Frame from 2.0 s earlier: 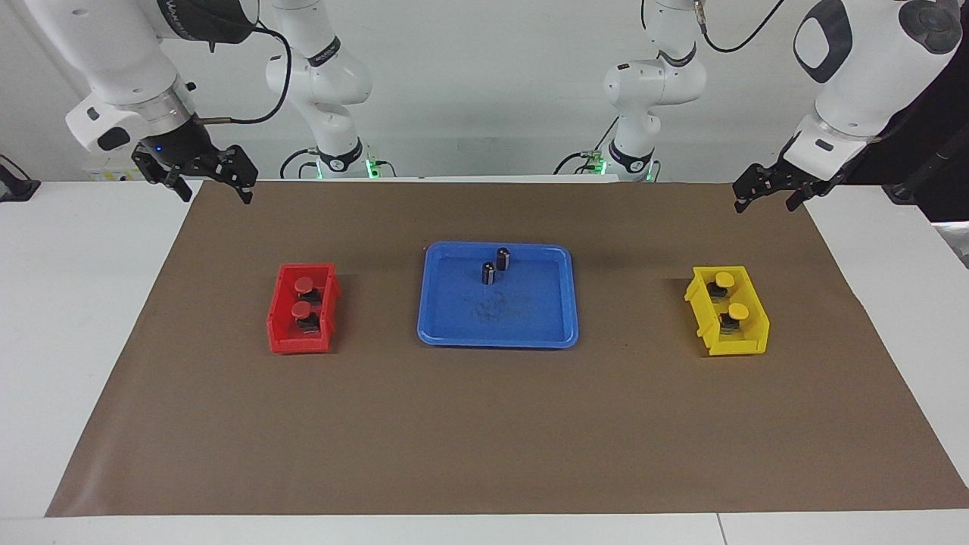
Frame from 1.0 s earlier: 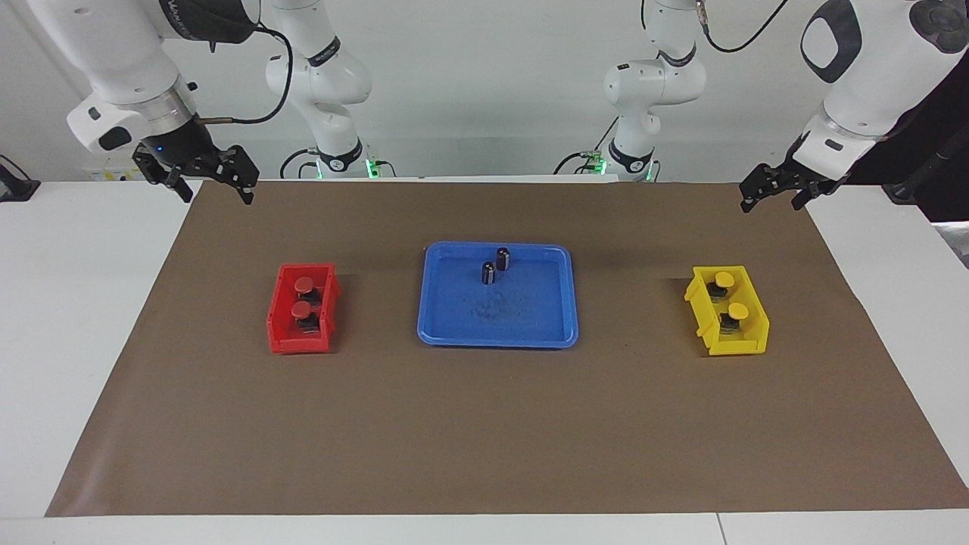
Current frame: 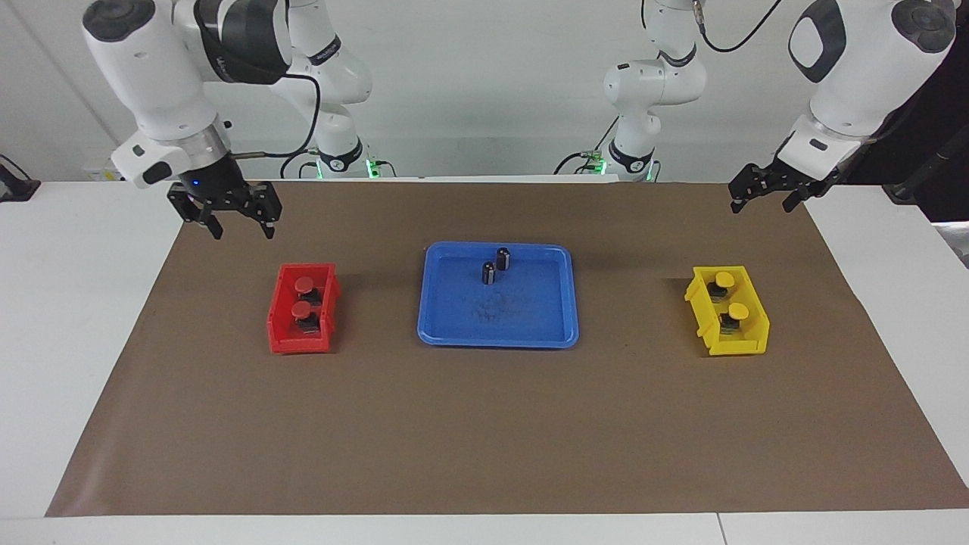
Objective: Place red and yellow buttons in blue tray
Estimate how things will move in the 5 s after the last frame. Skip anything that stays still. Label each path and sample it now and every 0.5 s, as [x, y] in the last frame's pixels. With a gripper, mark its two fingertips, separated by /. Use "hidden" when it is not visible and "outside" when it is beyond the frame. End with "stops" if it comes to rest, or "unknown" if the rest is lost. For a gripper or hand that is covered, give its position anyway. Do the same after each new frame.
red push button: [304, 316] [304, 316] [304, 316] [304, 316] [304, 316] [317, 299] [441, 295] [488, 304] stops
yellow push button: [734, 318] [734, 318] [734, 318] [734, 318] [734, 318] [734, 318] [734, 318] [734, 318] [734, 318] [734, 321] [713, 303]
robot's left gripper: [738, 209]/[786, 207] [742, 212]/[790, 210] [747, 213]/[795, 210] [748, 213]/[796, 210] [752, 213]/[800, 210] [760, 225]/[807, 221] [744, 294]/[780, 291] [732, 321]/[760, 319] [726, 318]/[755, 316] [734, 321]/[752, 320] [714, 301]/[733, 298]
robot's right gripper: [219, 234]/[268, 234] [265, 299]/[302, 297] [279, 314]/[310, 312] [283, 317]/[313, 315] [290, 318]/[309, 316] [277, 298]/[299, 296] [426, 295]/[447, 296] [476, 306]/[495, 306] [473, 306]/[501, 306] [321, 293]/[368, 291] [284, 296]/[320, 290]

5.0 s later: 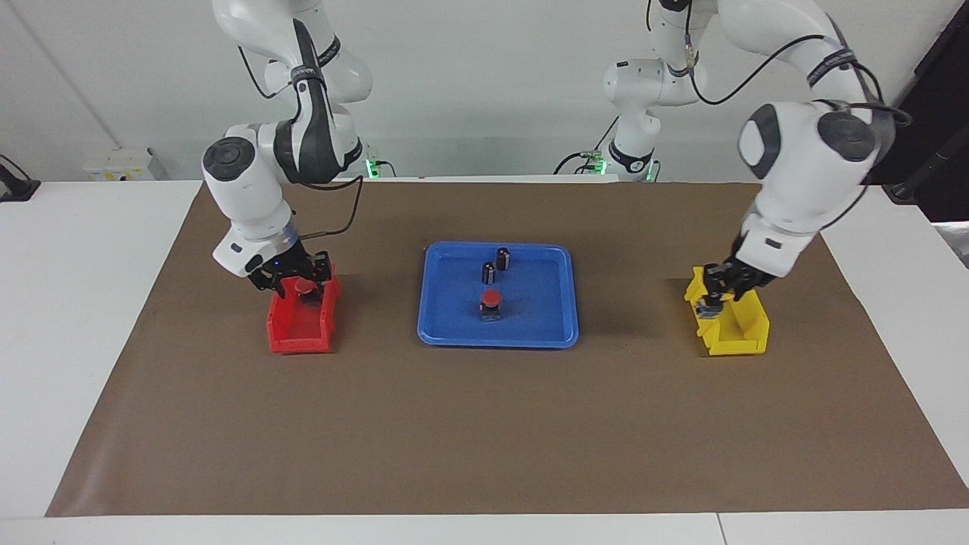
red push button: [307, 291] [307, 291] [307, 291] [307, 284] [362, 279] [441, 294] [451, 304] stops
yellow push button: [713, 303] [573, 302] [531, 304] stops
yellow push button: [721, 285] [721, 285] [721, 285] [721, 285] [721, 285] [721, 285] [721, 285] [721, 285] [720, 281] [718, 272] [638, 275]
robot's left gripper: [714, 301]/[733, 298] [541, 295]/[558, 291] [522, 307]/[539, 303] [515, 304]/[548, 296] [645, 291]/[691, 286] [740, 283]/[780, 282] [721, 276]/[753, 276] [713, 284]/[743, 284] [716, 289]/[740, 288] [730, 281]/[749, 280] [620, 272]/[638, 268]
robot's right gripper: [284, 296]/[320, 290] [284, 290]/[316, 285] [293, 290]/[316, 287] [290, 286]/[309, 283] [346, 275]/[367, 273] [438, 290]/[458, 290] [438, 302]/[456, 301] [433, 301]/[460, 300] [310, 265]/[360, 271] [192, 204]/[249, 207] [165, 206]/[222, 208]

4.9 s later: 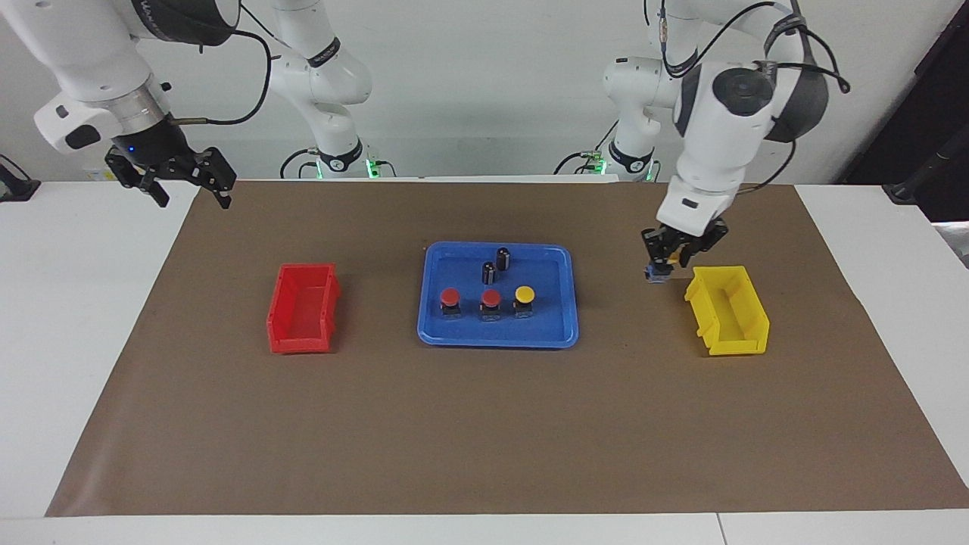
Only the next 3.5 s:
yellow push button: [662, 268] [578, 292] [562, 298] stops
robot's left gripper: [658, 268]/[677, 265] [576, 295]/[593, 291] [558, 302]/[574, 299] [550, 304]/[568, 301] [547, 302]/[587, 295] [646, 255]/[694, 252] [732, 225]/[779, 224] [735, 216]/[784, 216]

